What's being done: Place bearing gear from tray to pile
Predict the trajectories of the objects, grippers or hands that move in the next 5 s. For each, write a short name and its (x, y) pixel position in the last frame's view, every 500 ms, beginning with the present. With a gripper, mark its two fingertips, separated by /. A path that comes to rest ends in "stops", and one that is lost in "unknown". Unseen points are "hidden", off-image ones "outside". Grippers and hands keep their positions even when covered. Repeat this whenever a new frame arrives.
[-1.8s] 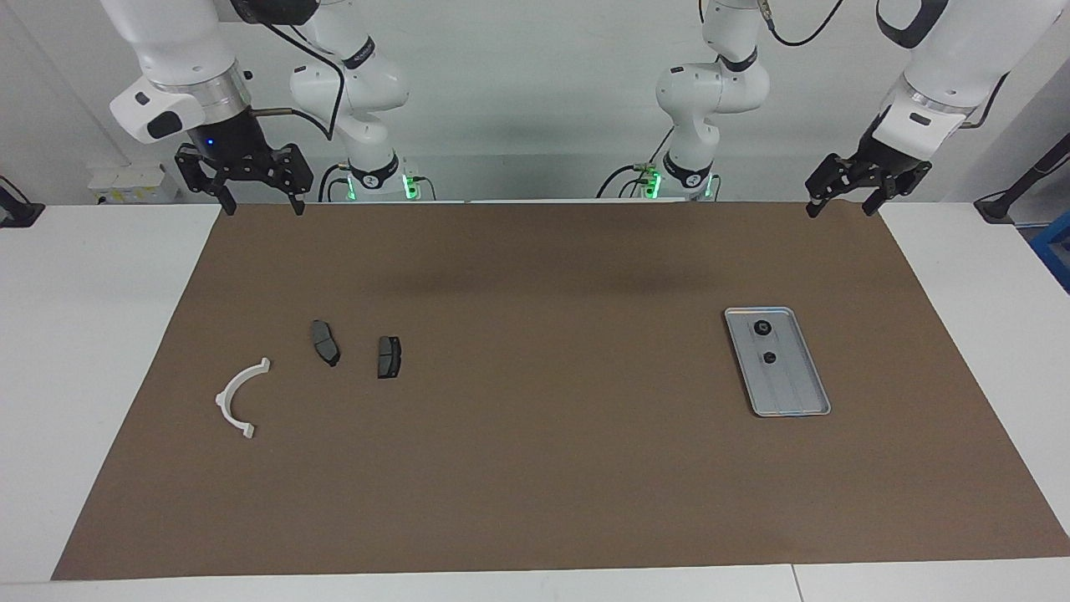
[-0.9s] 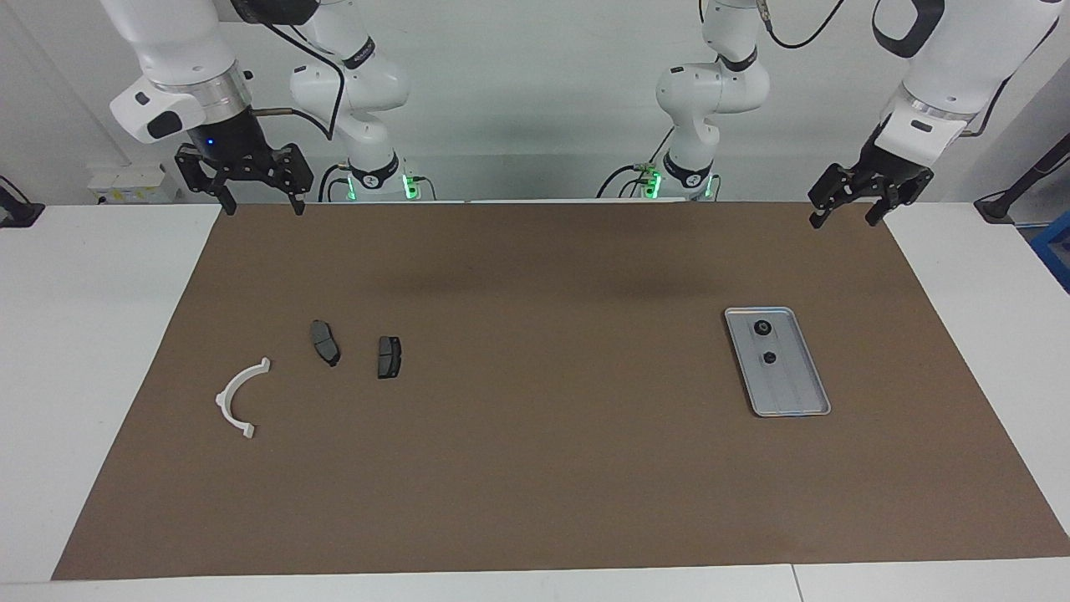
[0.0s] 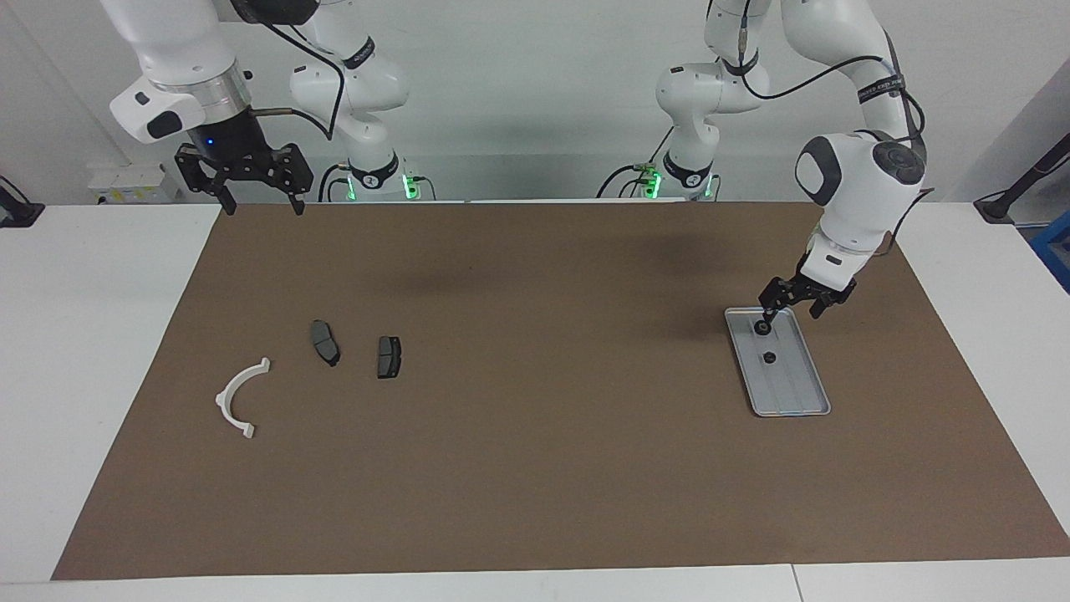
large black bearing gear: (762, 328) (762, 328) (762, 328) (762, 328) (762, 328) (762, 328) (775, 325) (745, 323) (639, 334) (588, 350) (581, 361)
robot's left gripper: (770, 320)/(814, 316) (758, 322)/(800, 318) (749, 321)/(788, 317) (747, 322)/(786, 318) (744, 326)/(783, 322) (748, 328)/(775, 325) (762, 331)/(777, 329) (758, 319)/(775, 315) (613, 330)/(631, 326) (578, 357)/(594, 354) (573, 362)/(589, 358)

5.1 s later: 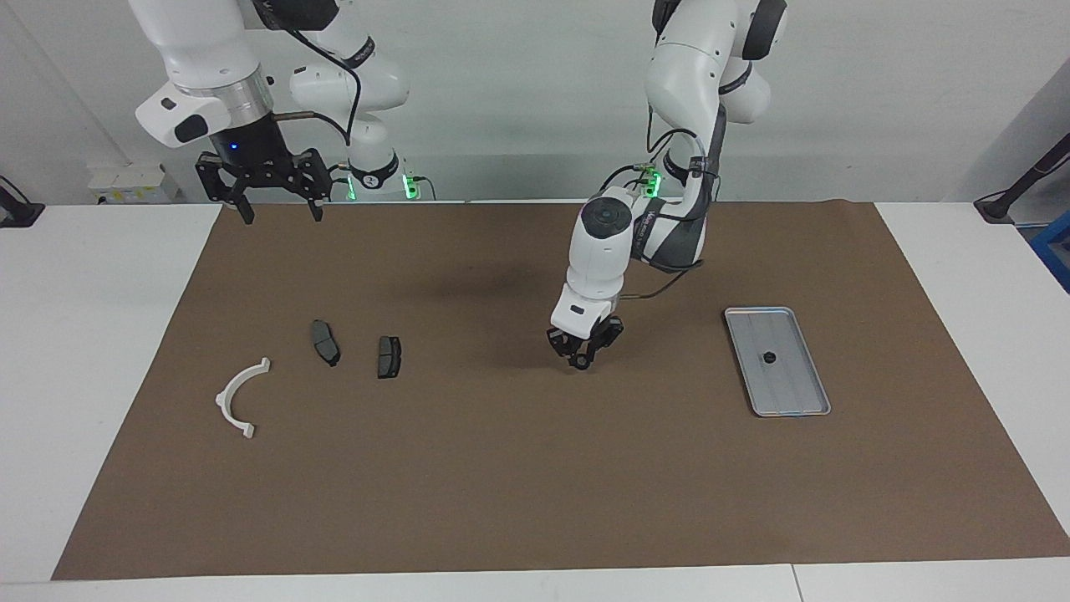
robot's left gripper: (572, 364)/(588, 361) (570, 367)/(585, 364) (564, 367)/(592, 361) (631, 364)/(677, 353) (811, 346)/(862, 338) (788, 368)/(833, 361) (765, 369)/(805, 362) (748, 358)/(788, 351) stops
robot's right gripper: (252, 219)/(316, 217) (255, 218)/(318, 216) (255, 216)/(318, 214) (283, 223)/(342, 225) (387, 269)/(439, 278) (466, 307)/(513, 318) (526, 328)/(571, 341) (558, 351)/(602, 365) stops

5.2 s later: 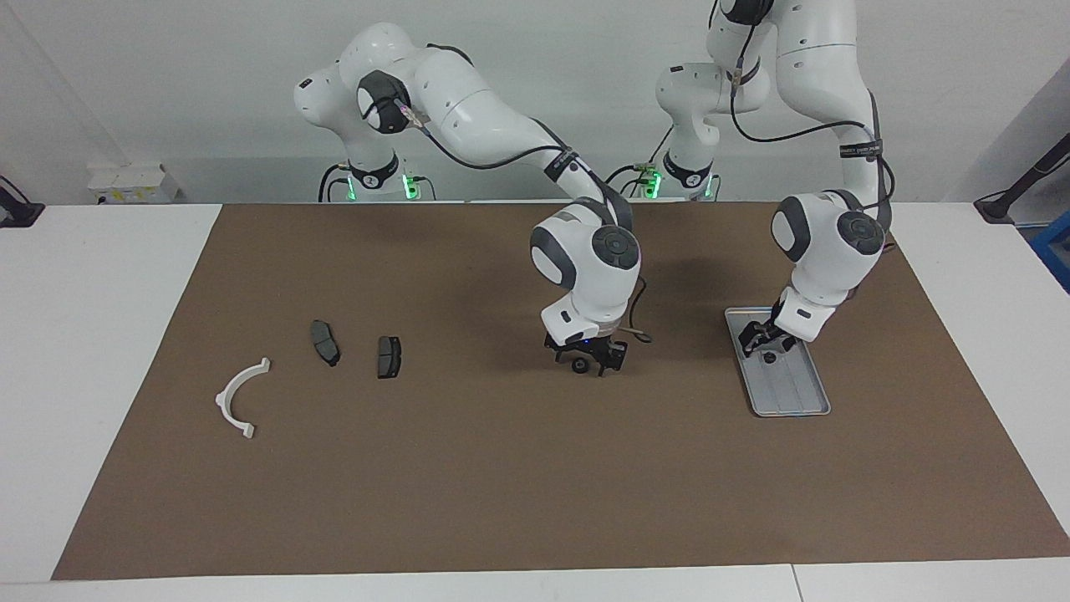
large black bearing gear: (580, 365) (580, 365) (582, 365) (581, 368) (490, 370) (353, 387) (313, 418) (316, 429) stops
small black bearing gear: (769, 358) (769, 358) (781, 357) (776, 353) (743, 350) (680, 347) (593, 350) (572, 364) stops
robot's left gripper: (749, 356)/(786, 350) (752, 358)/(782, 353) (770, 363)/(780, 361) (803, 345)/(815, 343) (747, 350)/(758, 348) (672, 343)/(683, 340) (576, 350)/(587, 347) (568, 368)/(579, 365) (568, 373)/(579, 369) (565, 373)/(576, 370) (565, 379)/(604, 367)
robot's right gripper: (560, 359)/(599, 372) (565, 364)/(605, 376) (568, 367)/(600, 377) (574, 374)/(588, 378) (500, 371)/(516, 374) (323, 386)/(343, 382) (302, 432)/(319, 427) (308, 441)/(326, 437) (301, 439)/(337, 430) (310, 381)/(365, 367) (382, 325)/(437, 323)

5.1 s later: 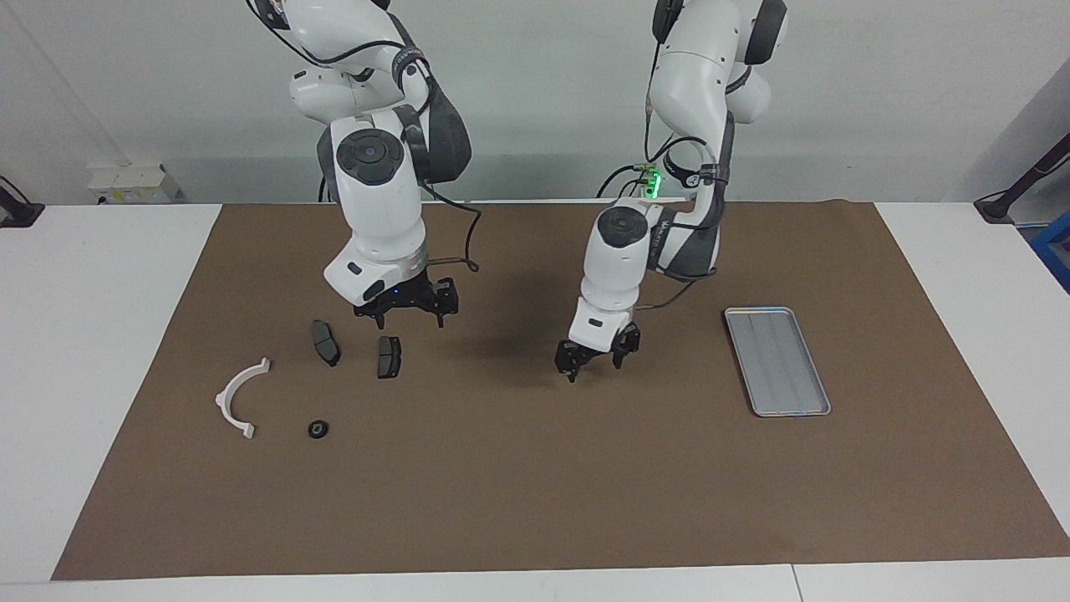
small black bearing gear: (572, 371) (572, 371) (572, 371) (572, 371) (572, 371) (572, 371) (556, 373) (480, 380) (385, 412) (367, 432) (371, 431)
robot's left gripper: (573, 381)/(615, 368) (779, 403)/(824, 387) (896, 354)/(942, 336) (863, 297)/(909, 283) (880, 268)/(929, 255) (873, 248)/(922, 236) (854, 228)/(903, 216) (832, 213)/(881, 203) (829, 210)/(878, 200) stops
robot's right gripper: (383, 325)/(438, 323) (442, 318)/(493, 324) (532, 335)/(576, 348) (542, 357)/(584, 370) (546, 361)/(586, 373) (554, 366)/(583, 374) (564, 370)/(575, 373) (462, 379)/(476, 380) (375, 420)/(389, 418) (360, 432)/(373, 430) (348, 430)/(389, 421)

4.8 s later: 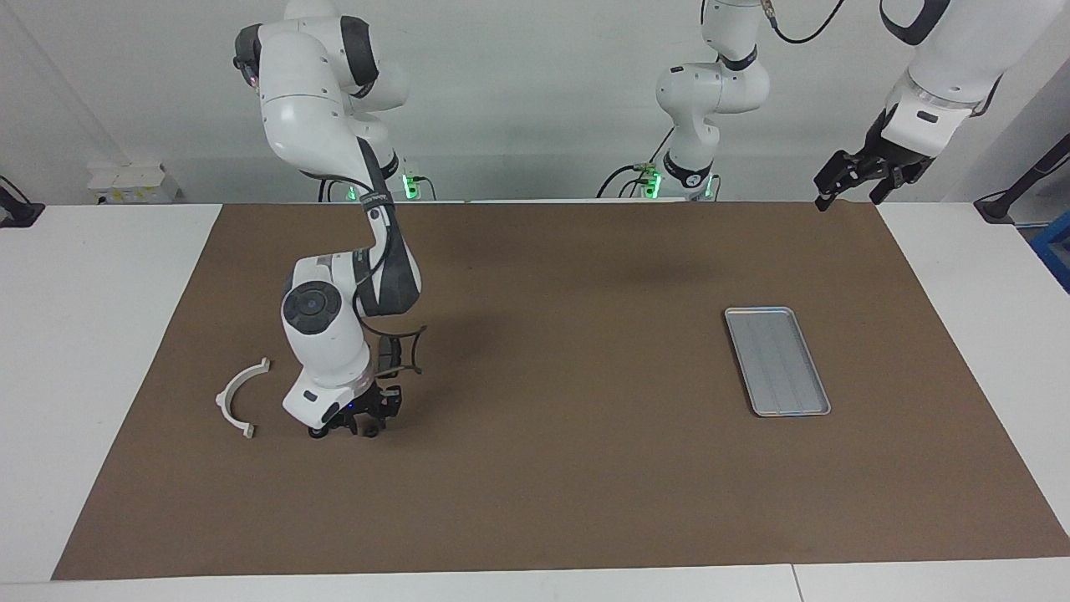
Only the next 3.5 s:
robot's right gripper: (356, 430)/(381, 425) (334, 426)/(386, 416) (302, 414)/(357, 407) (264, 289)/(326, 284) (257, 180)/(320, 177) (261, 192)/(323, 191) stops

